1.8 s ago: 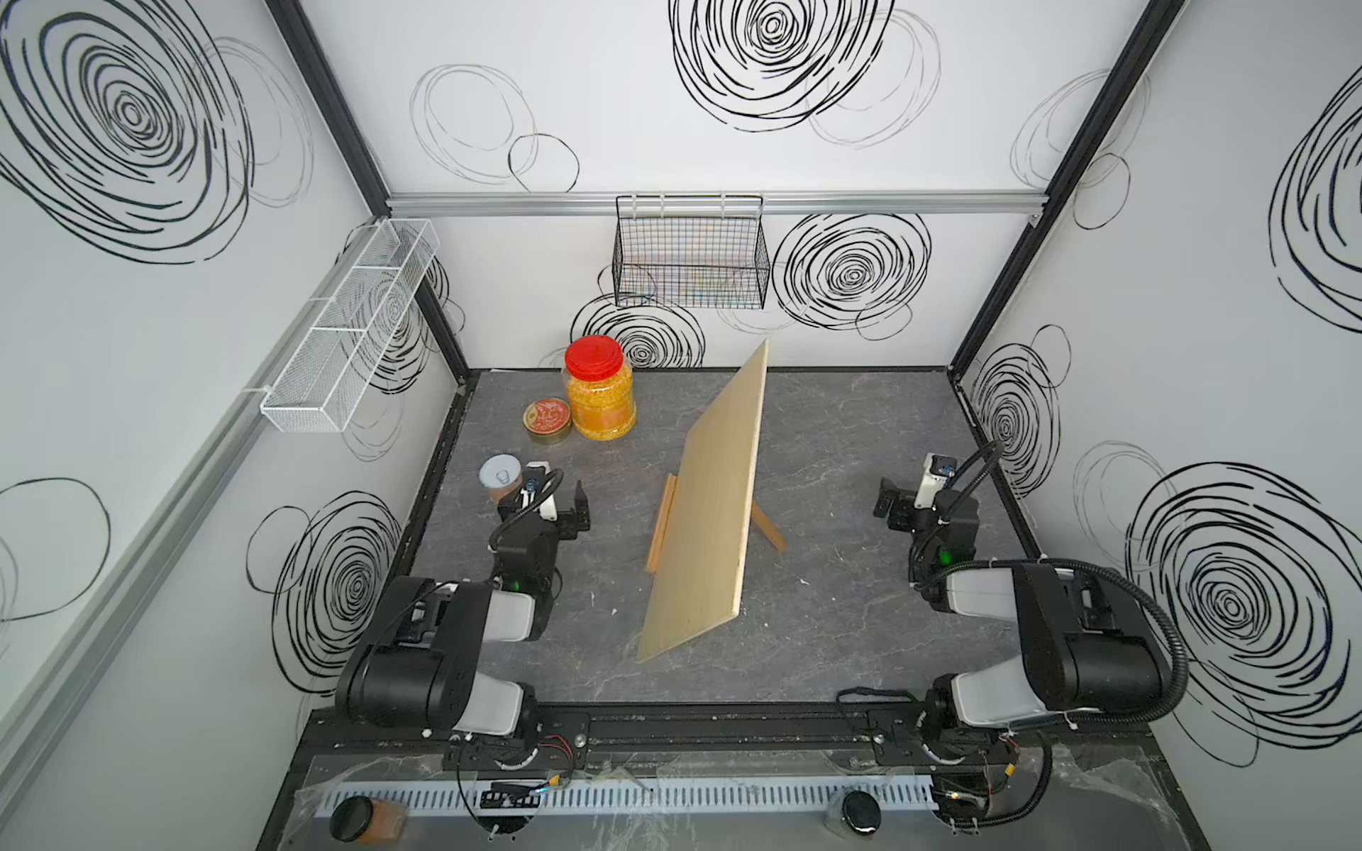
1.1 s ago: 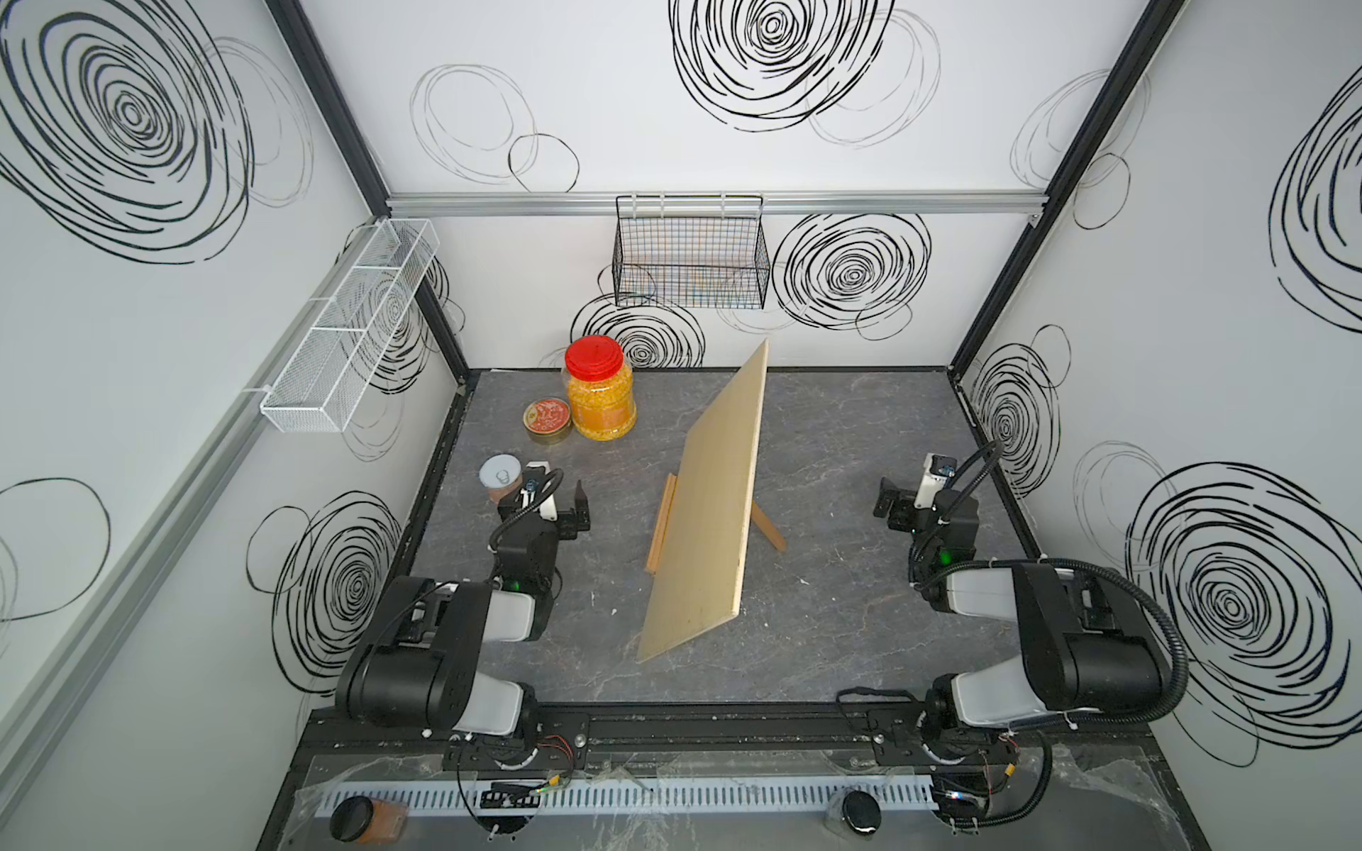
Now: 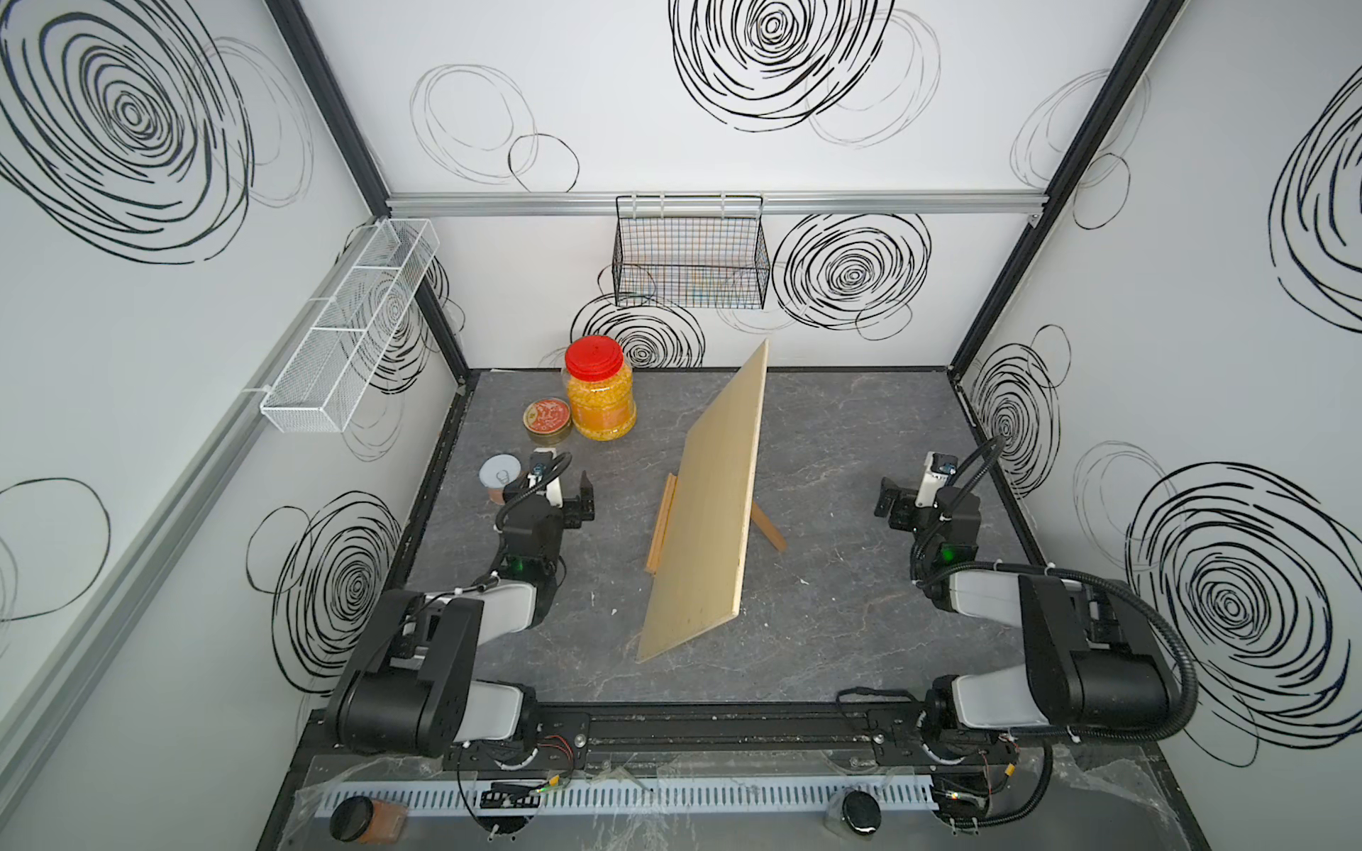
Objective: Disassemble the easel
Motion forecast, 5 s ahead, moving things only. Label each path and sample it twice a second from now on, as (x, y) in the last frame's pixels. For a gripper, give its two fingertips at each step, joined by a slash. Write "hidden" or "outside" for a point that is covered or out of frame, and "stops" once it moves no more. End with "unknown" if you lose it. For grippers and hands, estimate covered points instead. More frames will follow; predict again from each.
plywood board: (709, 506) (709, 506) (709, 506) (710, 506) (718, 506) (728, 506) (728, 504) (727, 499) (726, 492) (730, 478) (749, 452)
robot's left gripper: (532, 472)/(584, 472) (534, 437)/(589, 437) (595, 463)/(641, 469) (616, 483)/(651, 480) (638, 511)/(670, 506) (642, 512)/(674, 506) (635, 510)/(667, 502) (629, 505)/(660, 494) (625, 501)/(655, 489) (628, 492)/(654, 476) (647, 480)/(662, 462)
robot's right gripper: (884, 481)/(936, 489) (907, 421)/(960, 443) (841, 393)/(891, 410) (737, 419)/(784, 430) (732, 433)/(758, 439) (745, 426)/(751, 427) (745, 422)/(750, 423) (744, 422)/(749, 423) (743, 415)/(749, 416) (748, 393)/(753, 395) (798, 370)/(802, 374)

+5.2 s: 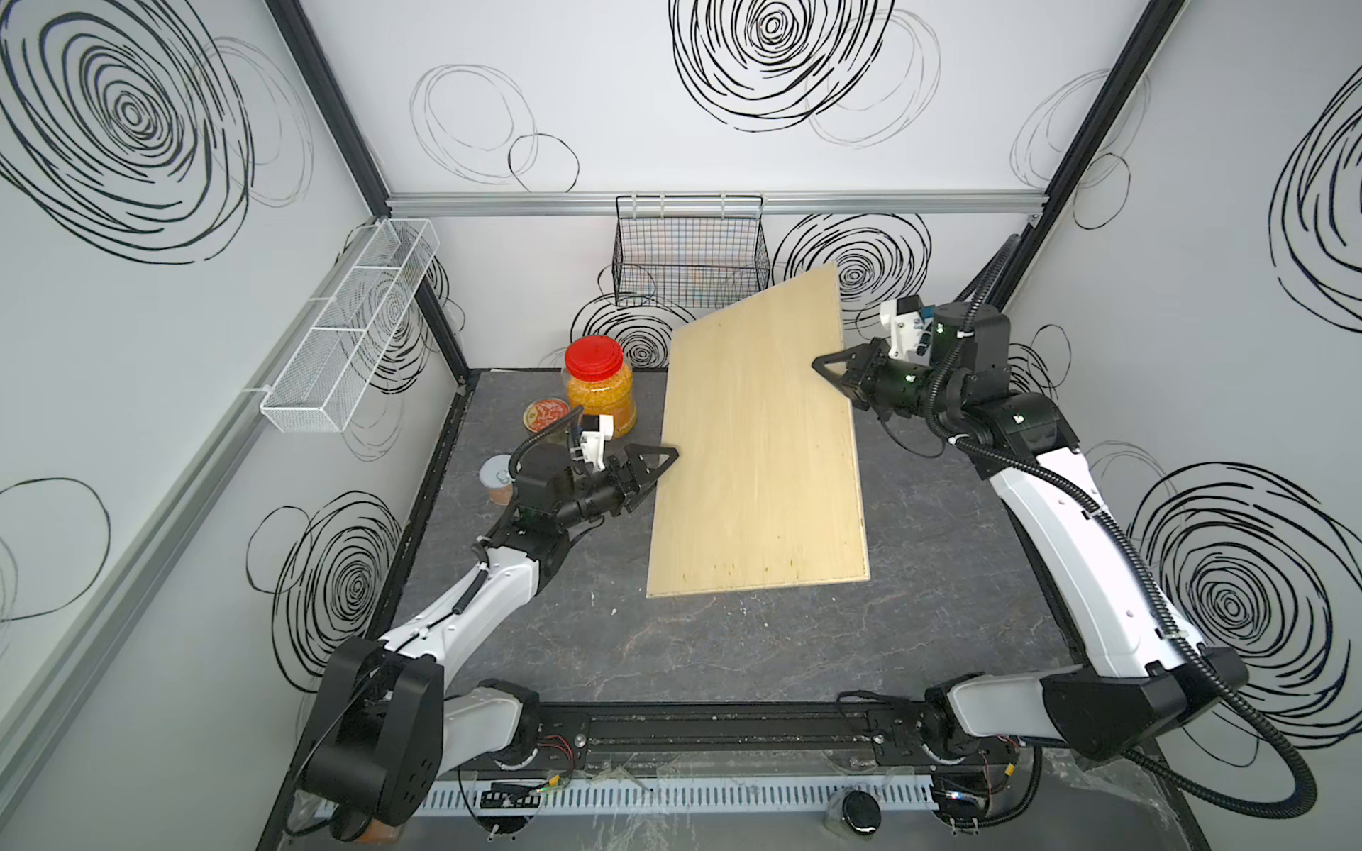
plywood board: (760, 438) (779, 428) (785, 423) (795, 418) (842, 396) (920, 411) (1004, 404) (964, 462) (920, 521) (897, 517) (885, 500)
robot's left gripper: (664, 475)/(677, 457) (680, 457)/(684, 447) (684, 441)/(685, 437) (695, 442)/(697, 431) (694, 437)/(705, 421) (681, 449)/(701, 433) (672, 448)/(694, 433) (664, 453)/(691, 439) (657, 457)/(685, 444) (631, 456)/(659, 442) (622, 467)/(649, 451)
robot's right gripper: (814, 363)/(817, 367) (844, 356)/(846, 360) (857, 349)/(858, 364) (866, 351)/(866, 356) (938, 319)/(938, 323) (1013, 349)/(1015, 353) (1084, 363)/(1089, 366) (1015, 400)/(1022, 403) (950, 442)/(957, 444) (918, 437)/(923, 440) (909, 427)/(914, 429)

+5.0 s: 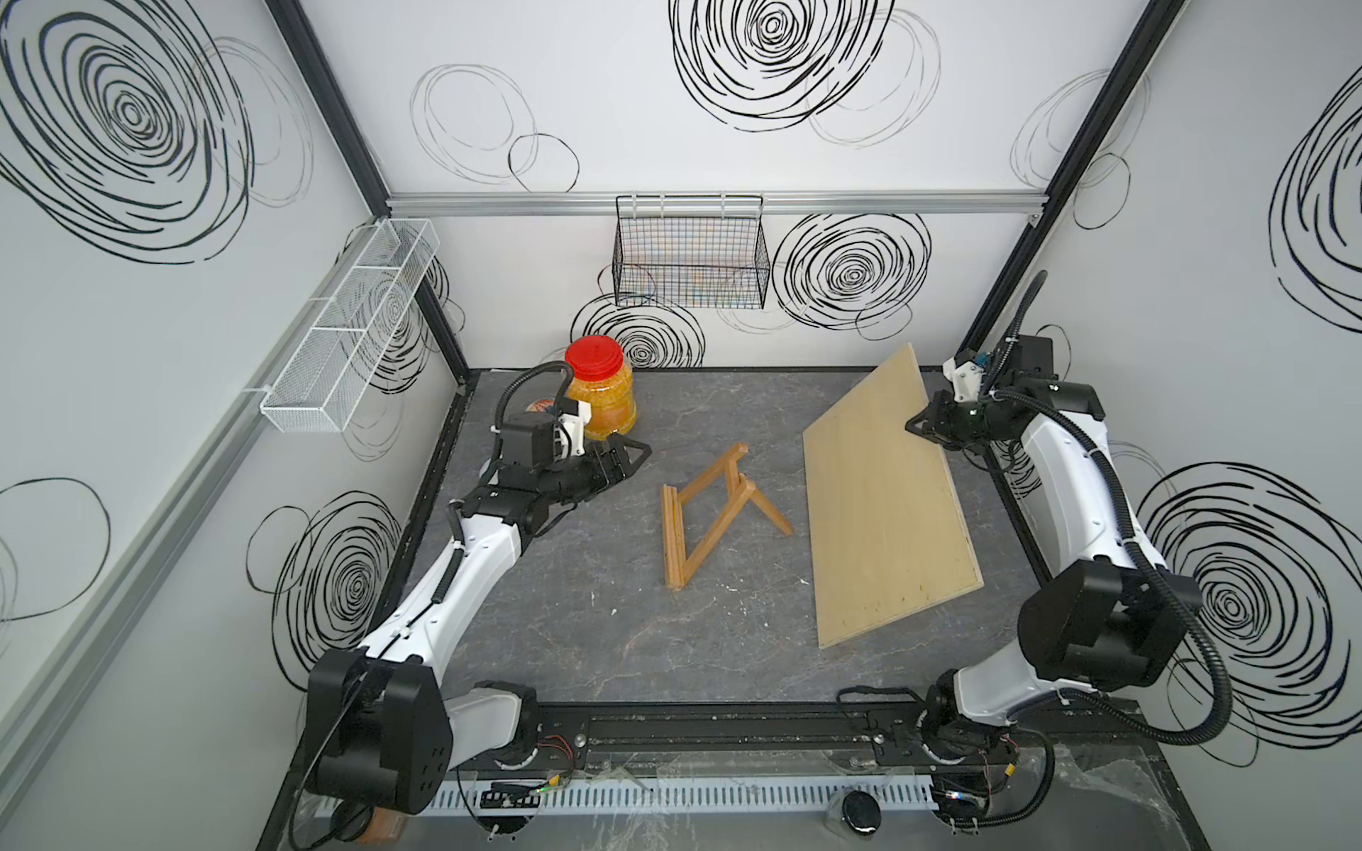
plywood board: (885, 500) (882, 488) (875, 495) (868, 510) (862, 521) stops
robot's left gripper: (622, 467)/(649, 451) (626, 482)/(652, 466) (625, 490)/(651, 473) (627, 494)/(653, 477) (631, 488)/(658, 472) (643, 489)/(674, 477) (655, 503)/(688, 494) (660, 508)/(694, 501) (647, 503)/(683, 497) (650, 480)/(690, 487) (646, 441)/(690, 468)
robot's right gripper: (909, 427)/(914, 429) (915, 424)/(920, 427) (923, 443)/(936, 451) (936, 457)/(954, 467) (934, 454)/(955, 465) (807, 418)/(834, 422) (712, 444)/(748, 443) (711, 476)/(747, 476) (716, 481)/(734, 481) (726, 479)/(734, 480) (747, 470)/(754, 472)

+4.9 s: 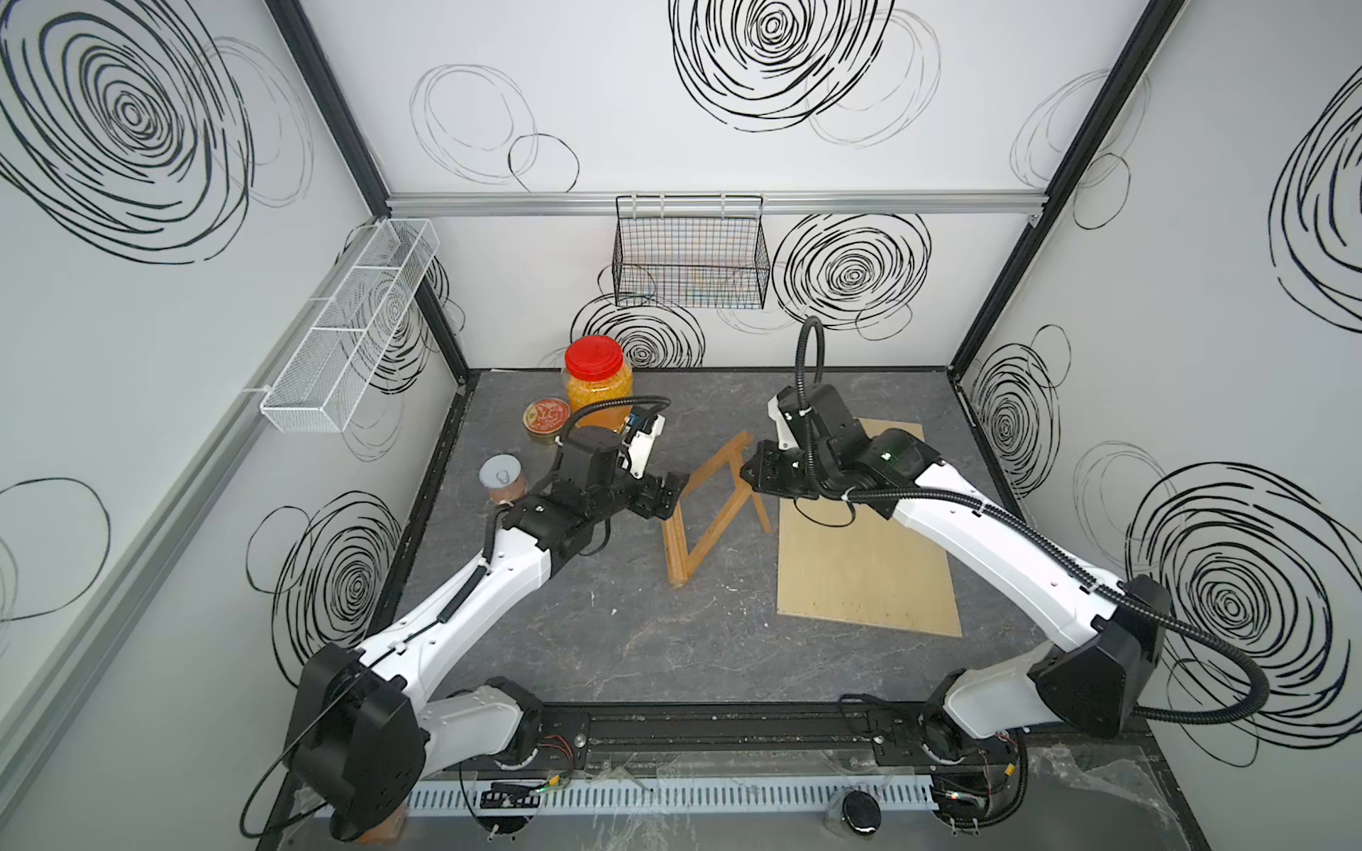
small wooden easel: (711, 504) (692, 502) (681, 507) (677, 507) (687, 506) (698, 500) (706, 497) (707, 494) (715, 494) (739, 497) (701, 559)
robot's left gripper: (647, 456)/(690, 477) (649, 424)/(691, 461) (666, 428)/(700, 468) (683, 445)/(699, 468) (687, 455)/(693, 463) (687, 451)/(695, 458) (694, 443)/(702, 450) (694, 442)/(702, 449) (691, 440)/(703, 449) (651, 434)/(679, 448) (610, 486)/(635, 485)
robot's right gripper: (742, 473)/(750, 475) (742, 467)/(749, 469) (740, 471)/(746, 473) (736, 475)/(742, 476) (736, 447)/(765, 452) (712, 465)/(754, 452) (712, 451)/(747, 441) (712, 447)/(725, 443) (721, 441)/(732, 439) (758, 445)/(765, 447) (697, 512)/(705, 514)

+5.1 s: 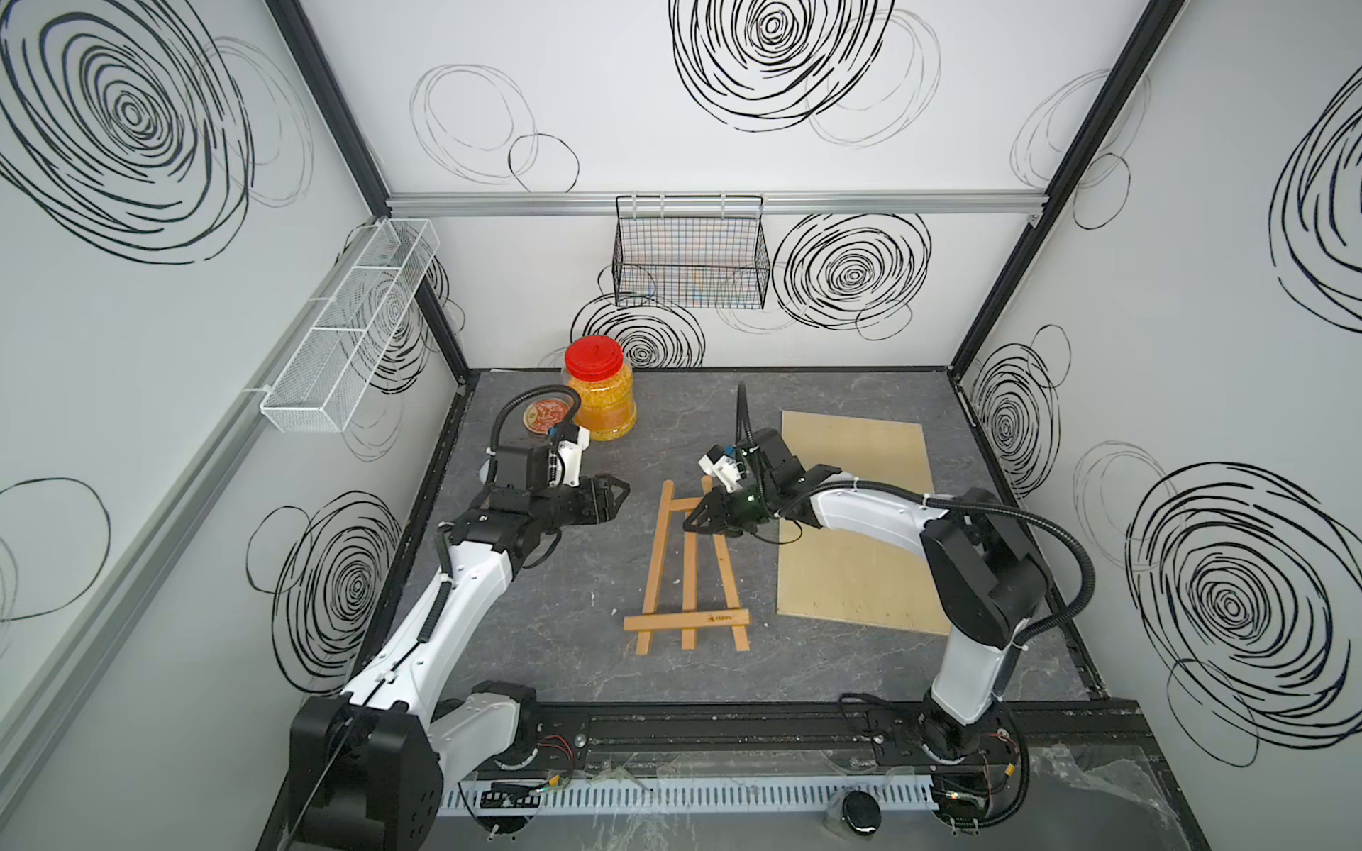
robot's left gripper: (604, 489)/(629, 487) (592, 516)/(616, 511) (594, 528)/(617, 522) (595, 528)/(617, 522) (595, 528)/(617, 522) (585, 506)/(609, 501) (549, 460)/(582, 457) (502, 462)/(555, 456) (476, 490)/(533, 476) (497, 498)/(552, 488) (499, 495)/(553, 485)
robot's right gripper: (686, 525)/(693, 527) (686, 534)/(693, 536) (695, 540)/(703, 543) (700, 543)/(713, 547) (707, 539)/(726, 542) (740, 502)/(766, 502) (841, 445)/(887, 448) (895, 465)/(958, 477) (929, 502)/(987, 525) (926, 493)/(981, 515) (911, 491)/(963, 509)

